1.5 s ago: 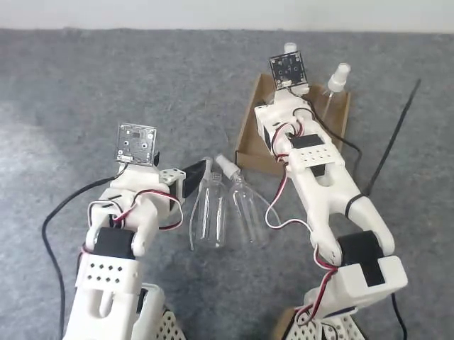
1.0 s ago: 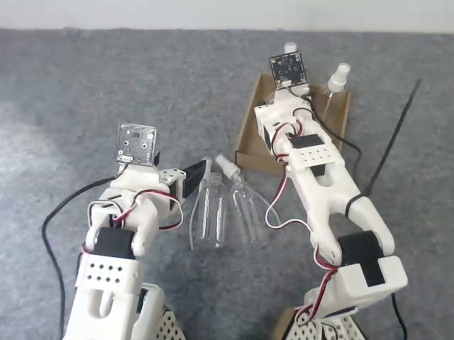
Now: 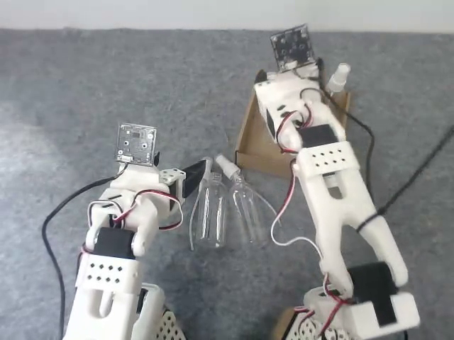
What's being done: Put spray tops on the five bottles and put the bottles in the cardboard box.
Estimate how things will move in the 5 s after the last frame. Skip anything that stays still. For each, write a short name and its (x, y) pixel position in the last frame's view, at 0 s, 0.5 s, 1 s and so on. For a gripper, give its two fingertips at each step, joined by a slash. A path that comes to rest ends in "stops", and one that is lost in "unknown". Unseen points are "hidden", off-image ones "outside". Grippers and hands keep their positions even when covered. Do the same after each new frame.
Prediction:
clear plastic bottle: (248, 213) hidden hidden (234, 215) (232, 215) hidden hidden (254, 184) (332, 189) (403, 198) (419, 204)
clear plastic bottle: (212, 211) (212, 211) (212, 211) (207, 211) (202, 211) (201, 211) (197, 211) (203, 212) stops
white spray top with tube: (200, 193) (200, 193) (200, 193) (190, 190) (185, 190) stops
left gripper: (158, 152)/(207, 161) (133, 151)/(182, 151) (108, 149)/(156, 141) (110, 149)/(158, 141) (111, 149)/(159, 141) (111, 149)/(159, 141) (111, 149)/(159, 141) (119, 148)/(167, 144) (138, 152)/(181, 151) (168, 156)/(197, 160) (179, 160)/(202, 166)
right gripper: (261, 70)/(321, 59) (239, 132)/(286, 118) (216, 195)/(252, 177) (222, 210)/(255, 194) (222, 219)/(255, 204) (216, 226)/(250, 212) (216, 230)/(243, 219) (243, 206)/(268, 191) (325, 202)/(351, 187) (388, 212)/(417, 200) (401, 220)/(432, 209)

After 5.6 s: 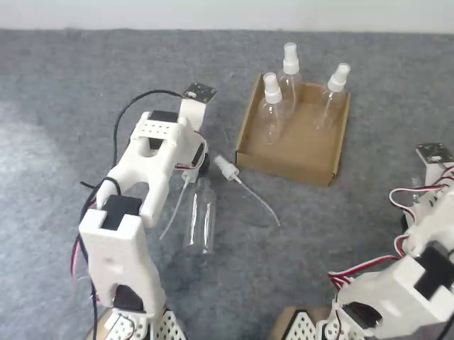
clear plastic bottle: (424, 205) (427, 205) hidden hidden hidden hidden hidden (211, 204) (208, 204) (212, 199) (214, 196)
white spray top with tube: (183, 190) (162, 183) (155, 187) (153, 199) (151, 200) (135, 169) (113, 131) (116, 120) (152, 130) (177, 157) (198, 169)
left gripper: (186, 166)/(203, 173) (166, 153)/(180, 156) (159, 153)/(173, 156) (159, 163)/(173, 165) (155, 159)/(170, 160) (124, 123)/(143, 120) (84, 87)/(106, 79) (78, 86)/(98, 74) (124, 96)/(143, 86) (160, 125)/(179, 122) (183, 139)/(202, 140)
right gripper: (405, 221)/(436, 211) (415, 205)/(446, 200) (413, 199)/(443, 195) (409, 199)/(438, 196) (398, 175)/(428, 171) (314, 168)/(341, 155) (204, 195)/(228, 173) (174, 208)/(201, 182) (177, 207)/(197, 180) (185, 202)/(204, 174) (189, 200)/(208, 172)

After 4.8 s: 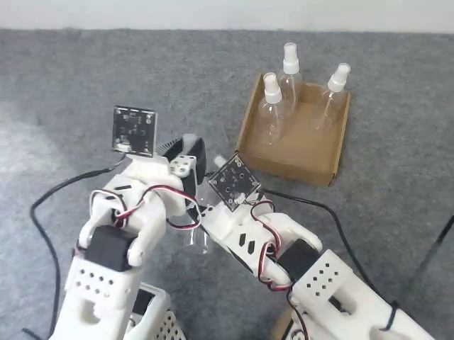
clear plastic bottle: (213, 198) (216, 192) (215, 189) (221, 182) (238, 159) (243, 131) (225, 138) hidden hidden hidden hidden
white spray top with tube: (196, 169) (201, 170) (200, 169) (208, 160) (229, 133) (237, 103) (226, 114) (296, 104) (336, 90) (332, 97) (329, 104)
left gripper: (182, 138)/(201, 138) (185, 141)/(204, 142) (181, 144)/(202, 143) (172, 141)/(199, 139) (165, 143)/(197, 143) (179, 155)/(215, 168) (195, 157)/(240, 183) (192, 154)/(241, 176) stops
right gripper: (187, 203)/(206, 174) (194, 195)/(211, 169) (193, 192)/(211, 165) (196, 180)/(218, 158) (211, 148)/(241, 133) (218, 118)/(252, 105) (203, 129)/(236, 115) (271, 111)/(304, 104) (315, 97)/(347, 94) (312, 104)/(343, 101) (308, 107)/(340, 105)

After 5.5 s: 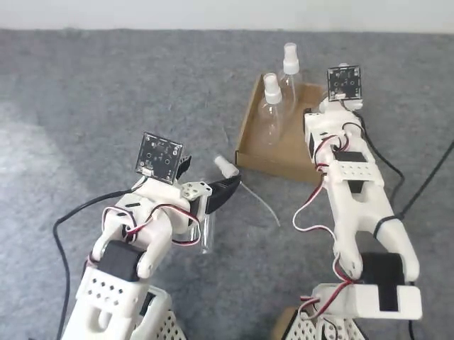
clear plastic bottle: (201, 217) (201, 217) (201, 217) (201, 217) (201, 217) (201, 217) (201, 217) hidden hidden hidden (268, 161)
left gripper: (192, 155)/(241, 176) (192, 155)/(241, 176) (192, 155)/(241, 176) (192, 155)/(241, 176) (192, 155)/(241, 176) (192, 155)/(241, 175) (180, 154)/(229, 172) (125, 154)/(173, 159) (69, 153)/(116, 147) (32, 153)/(78, 138) (66, 156)/(112, 145)
right gripper: (306, 110)/(338, 109) (307, 108)/(338, 108) (309, 107)/(340, 108) (306, 109)/(349, 108) (307, 108)/(357, 107) (309, 102)/(362, 101) (307, 99)/(364, 100) (262, 143)/(309, 139) (218, 187)/(255, 177) (192, 217)/(220, 203) (238, 191)/(266, 176)

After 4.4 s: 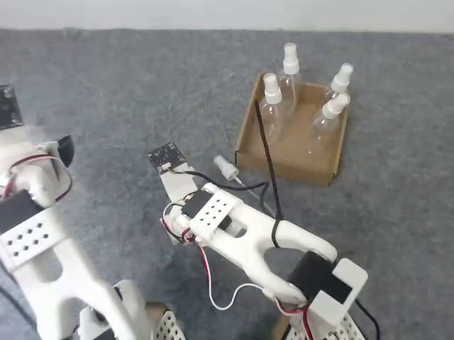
clear plastic bottle: hidden hidden (344, 152) hidden hidden hidden hidden (416, 211) hidden hidden hidden
white spray top with tube: (242, 184) (242, 184) (242, 184) (242, 184) (242, 184) (236, 182) (211, 182) (201, 189) (196, 192) (185, 208) (176, 221)
left gripper: (25, 152)/(71, 137) (59, 155)/(105, 144) (113, 153)/(159, 148) (181, 160)/(225, 160) (206, 169)/(236, 173) (201, 164)/(229, 168) (179, 163)/(204, 168) (172, 156)/(209, 150) (174, 173)/(194, 171) (176, 179)/(194, 180) (177, 185)/(194, 188)
right gripper: (182, 222)/(211, 208) (229, 196)/(257, 181) (331, 164)/(362, 159) (410, 200)/(438, 200) (406, 220)/(435, 217) (403, 223)/(432, 220) (402, 224)/(432, 220) (398, 227)/(428, 222) (390, 232)/(423, 227) (393, 231)/(425, 225) (395, 230)/(426, 225)

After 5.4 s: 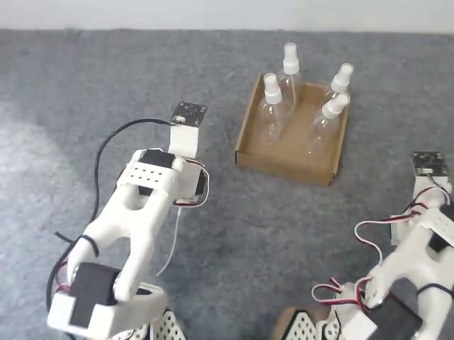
clear plastic bottle: hidden hidden hidden hidden hidden hidden hidden hidden (211, 201) (204, 210) (209, 209)
white spray top with tube: (175, 222) (175, 222) (175, 222) (175, 222) (175, 222) (175, 221) (170, 214) (135, 171) (116, 132) (132, 129) (145, 133)
left gripper: (176, 188)/(192, 191) (176, 188)/(192, 191) (176, 188)/(192, 191) (176, 188)/(192, 191) (176, 188)/(192, 191) (176, 187)/(192, 190) (169, 179)/(185, 181) (119, 137)/(139, 131) (81, 103)/(106, 88) (93, 100)/(117, 85) (108, 103)/(132, 89)
right gripper: (392, 231)/(423, 226) (403, 210)/(433, 207) (396, 214)/(428, 207) (393, 208)/(424, 199) (391, 199)/(422, 187) (390, 191)/(420, 179) (377, 181)/(407, 173) (284, 177)/(311, 162) (196, 213)/(218, 186) (186, 221)/(208, 190) (186, 218)/(208, 186)

